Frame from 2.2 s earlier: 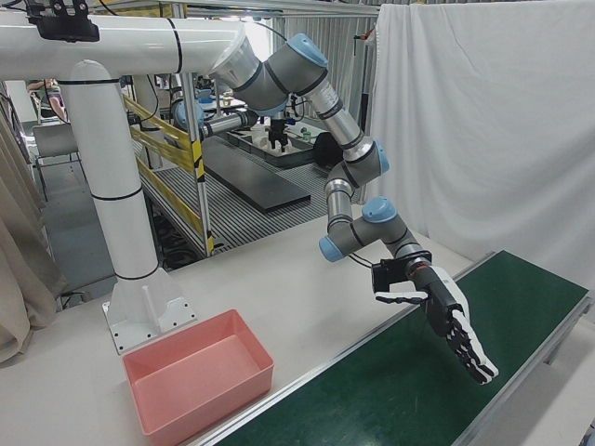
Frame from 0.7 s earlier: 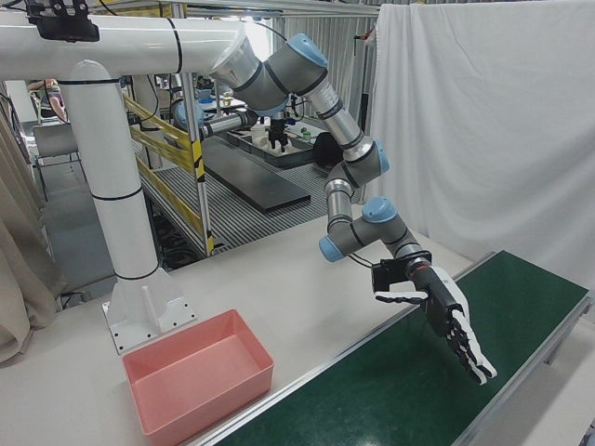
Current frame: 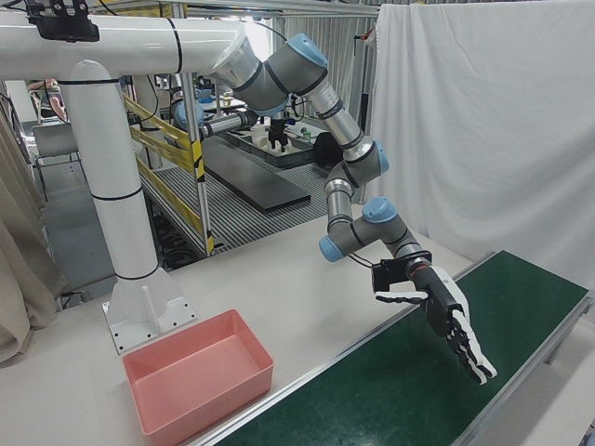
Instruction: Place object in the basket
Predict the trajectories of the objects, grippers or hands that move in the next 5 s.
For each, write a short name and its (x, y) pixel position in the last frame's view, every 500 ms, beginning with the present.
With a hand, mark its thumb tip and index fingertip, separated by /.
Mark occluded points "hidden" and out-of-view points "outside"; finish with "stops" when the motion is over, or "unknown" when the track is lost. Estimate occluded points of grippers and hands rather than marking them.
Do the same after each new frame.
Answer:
five-fingered robot hand: (377, 297)/(495, 374) (377, 297)/(495, 374) (377, 297)/(496, 374) (378, 296)/(497, 373) (378, 296)/(497, 373) (378, 296)/(498, 372) (378, 296)/(498, 372) (378, 295)/(500, 371) (379, 294)/(501, 369) (380, 293)/(503, 368) (385, 289)/(510, 363)

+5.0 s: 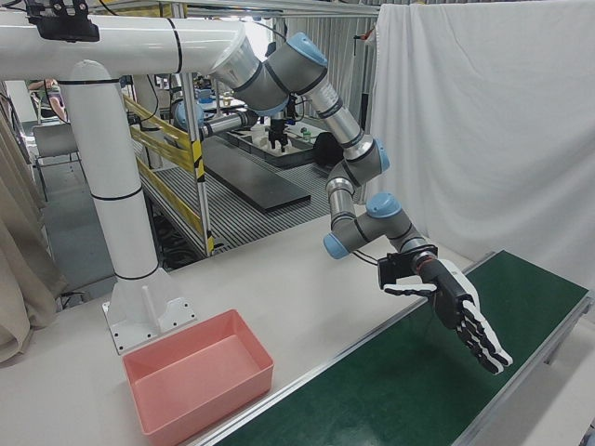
clear plastic bottle with red cap: hidden hidden hidden hidden hidden hidden (268, 442) (287, 434) (306, 426) (322, 418) (328, 414)
five-fingered robot hand: (385, 289)/(510, 362) (386, 288)/(512, 361) (386, 289)/(511, 361) (385, 290)/(510, 362) (369, 299)/(494, 375) (350, 311)/(476, 391) (332, 322)/(458, 406) (322, 330)/(449, 416) (313, 339)/(440, 426) (306, 350)/(426, 435) (308, 371)/(395, 436)

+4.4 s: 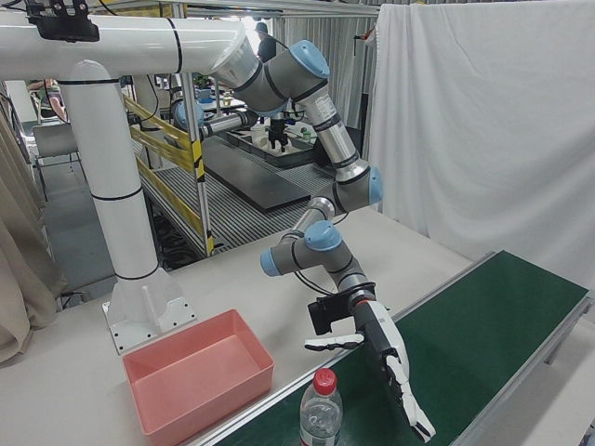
clear plastic bottle with red cap: (321, 419) (327, 415) (333, 411) (339, 404) (338, 362) (304, 336) (265, 314) (225, 291) (232, 314) (241, 340) (240, 360)
five-fingered robot hand: (306, 346)/(432, 435) (307, 367)/(401, 435) (309, 389)/(370, 436) (310, 406)/(340, 433) (309, 370)/(341, 377) (277, 344)/(305, 348) (240, 320)/(263, 325) (202, 296)/(221, 302) (199, 266)/(220, 307) (200, 240)/(224, 312) (203, 233)/(228, 307)

